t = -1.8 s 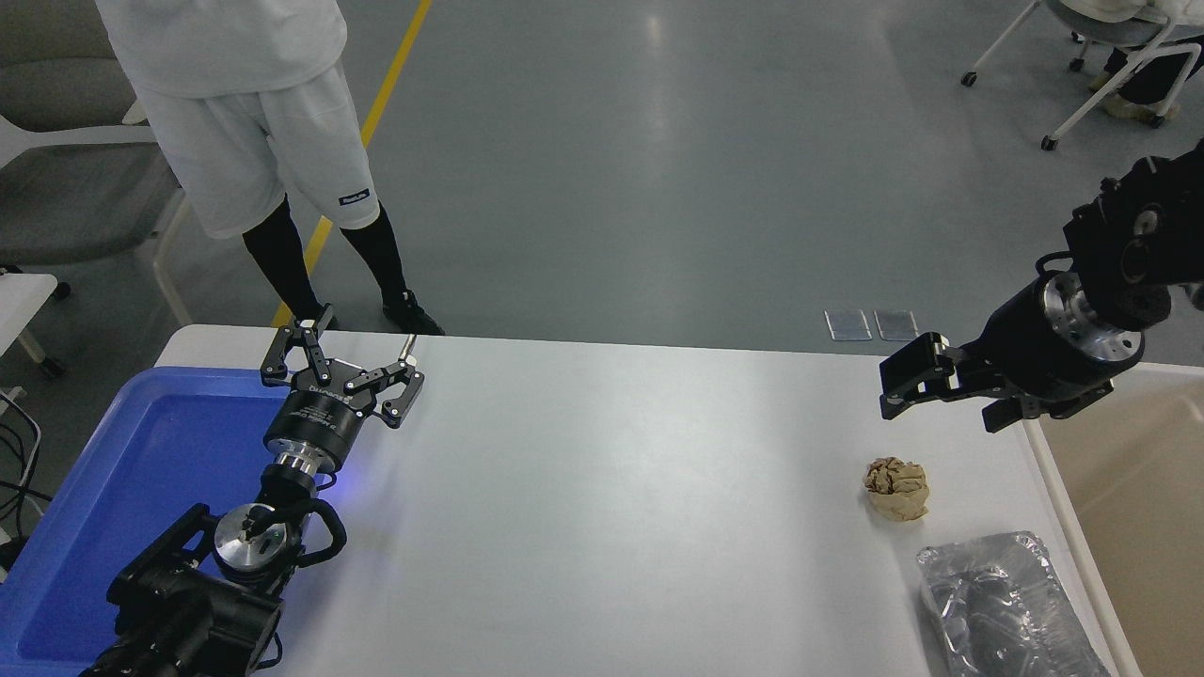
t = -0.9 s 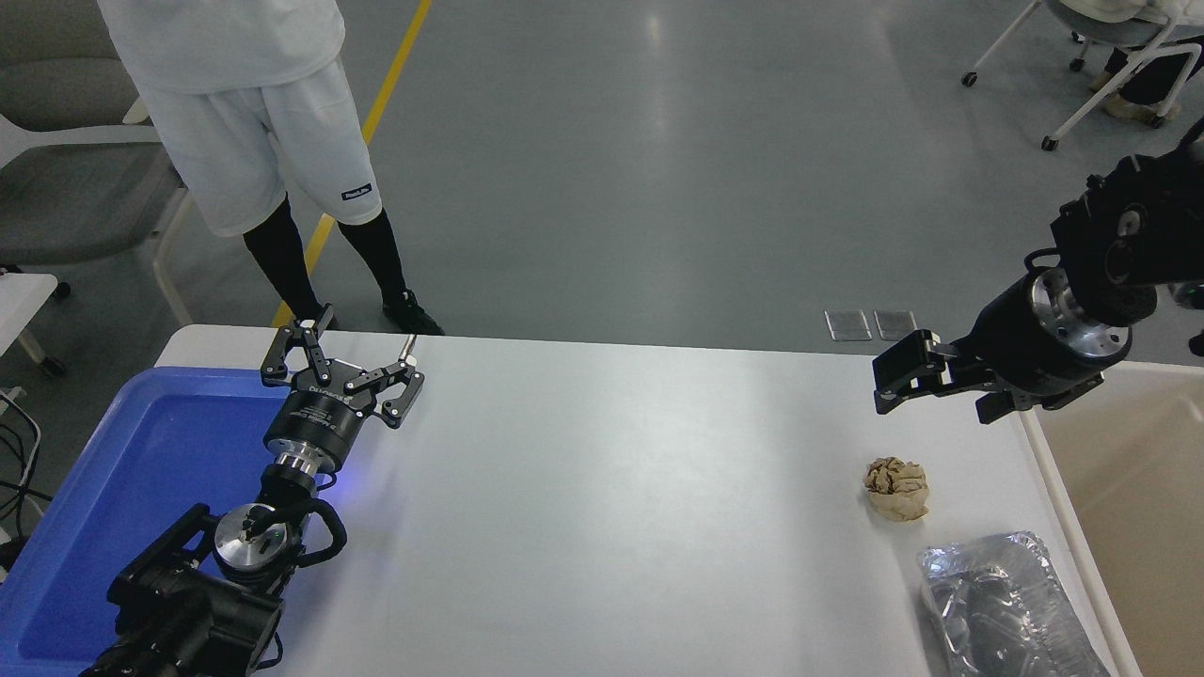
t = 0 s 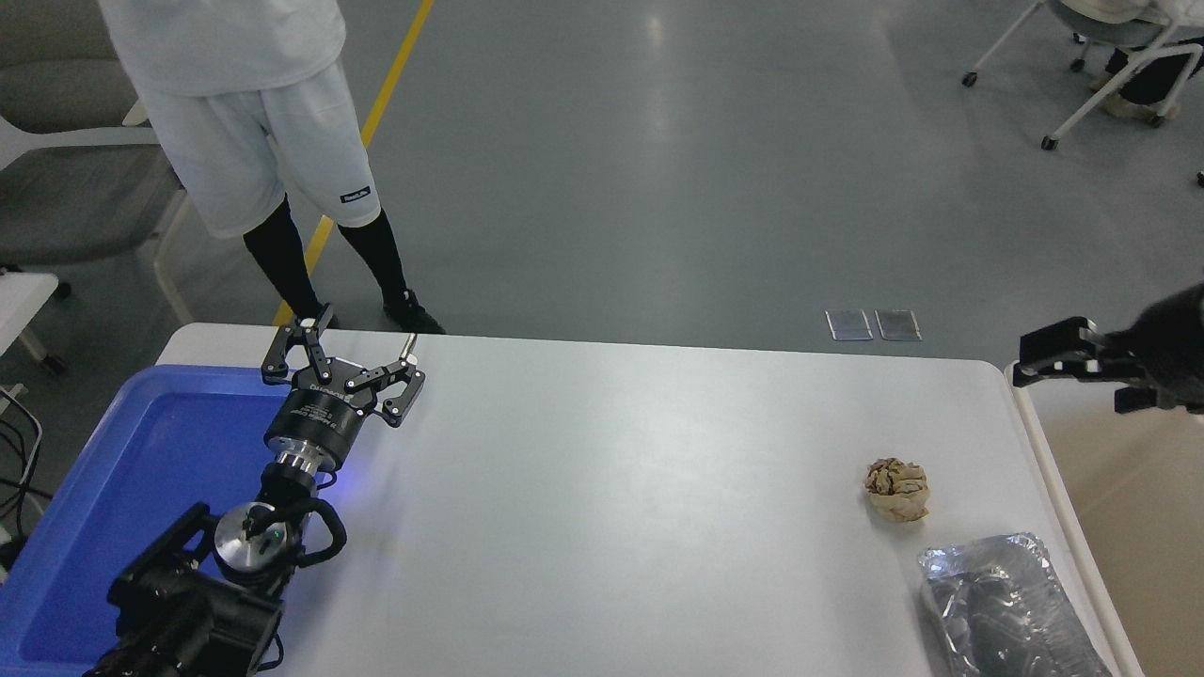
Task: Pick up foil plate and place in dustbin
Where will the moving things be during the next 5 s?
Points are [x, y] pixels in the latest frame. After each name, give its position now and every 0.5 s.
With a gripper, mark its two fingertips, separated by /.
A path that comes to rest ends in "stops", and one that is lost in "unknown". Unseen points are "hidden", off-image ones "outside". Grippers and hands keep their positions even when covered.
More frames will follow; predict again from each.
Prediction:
silver foil plate: [1014, 619] [1014, 619] [1014, 619] [1014, 619] [1010, 617] [1008, 618] [1008, 618] [1017, 612] [1049, 591] [1061, 525] [1034, 453]
robot's right gripper: [1027, 374]/[1123, 399] [1170, 491]/outside [1202, 606]/outside [1141, 636]/outside [1064, 663]/[1140, 646] [1056, 657]/[1119, 640] [1073, 657]/[1073, 657] [1068, 650]/[1068, 650] [1092, 642]/[1092, 642] [1107, 557]/[1107, 557] [1066, 459]/[1066, 459]

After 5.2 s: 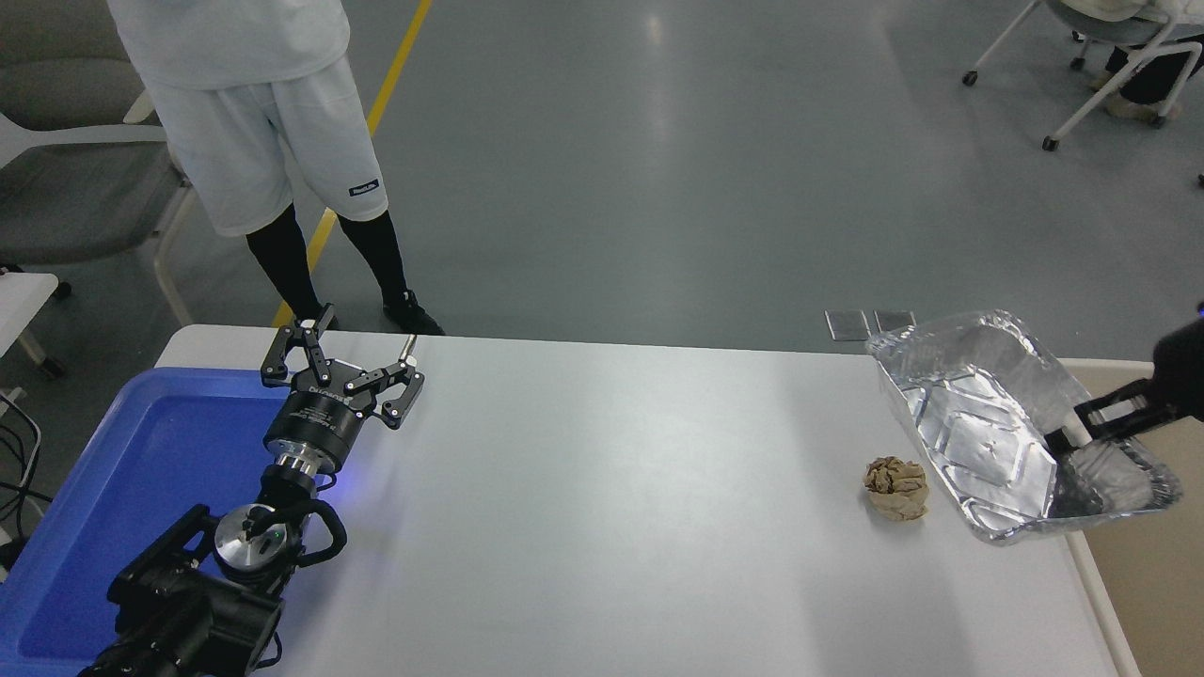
silver foil plate: [1016, 427] [1022, 345] [1128, 329] [1195, 354] [1202, 402] [1188, 469] [1165, 547] hidden hidden hidden hidden
robot's right gripper: [1040, 416]/[1040, 416] [1071, 347]/[1071, 347] [1172, 376]/[1172, 376] outside outside outside outside [1202, 471]/outside [1173, 267]/outside [960, 129]/[1023, 172] [842, 280]/[927, 288]

